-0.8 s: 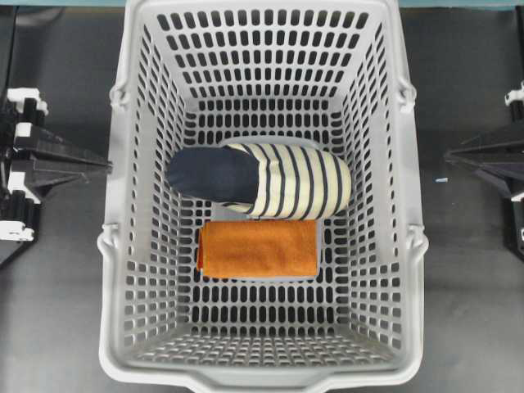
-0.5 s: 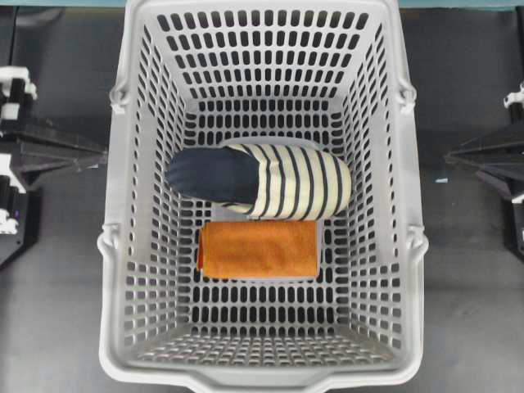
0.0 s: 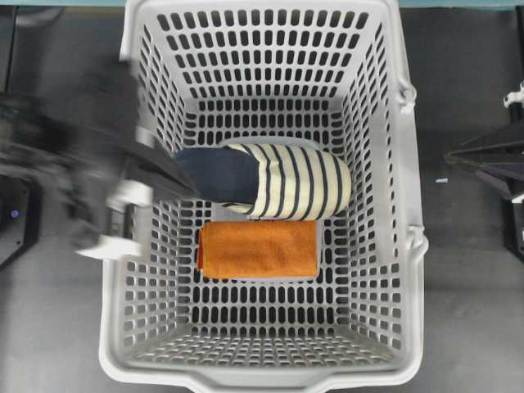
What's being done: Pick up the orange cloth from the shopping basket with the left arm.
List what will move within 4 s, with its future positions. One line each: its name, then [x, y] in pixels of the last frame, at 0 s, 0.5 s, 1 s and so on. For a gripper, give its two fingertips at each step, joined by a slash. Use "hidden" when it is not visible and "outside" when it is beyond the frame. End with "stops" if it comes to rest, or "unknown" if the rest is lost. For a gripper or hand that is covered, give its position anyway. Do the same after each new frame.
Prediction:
orange cloth: [258, 249] [258, 249] [258, 249] [258, 249] [257, 241] [256, 223] [255, 206] [255, 201] [255, 200]
left gripper: [197, 190]/[195, 196] [224, 193]/[218, 237] [244, 204]/[237, 268] [249, 225]/[244, 267] [246, 226]/[244, 242] [243, 202]/[241, 215] [240, 177]/[238, 188] [238, 172]/[237, 183] [238, 171]/[237, 182]
right gripper: [445, 154]/[445, 159] [445, 158]/[445, 163] [447, 160]/[447, 165] [449, 160]/[449, 165] [451, 160]/[451, 165] [455, 159]/[455, 163] stops

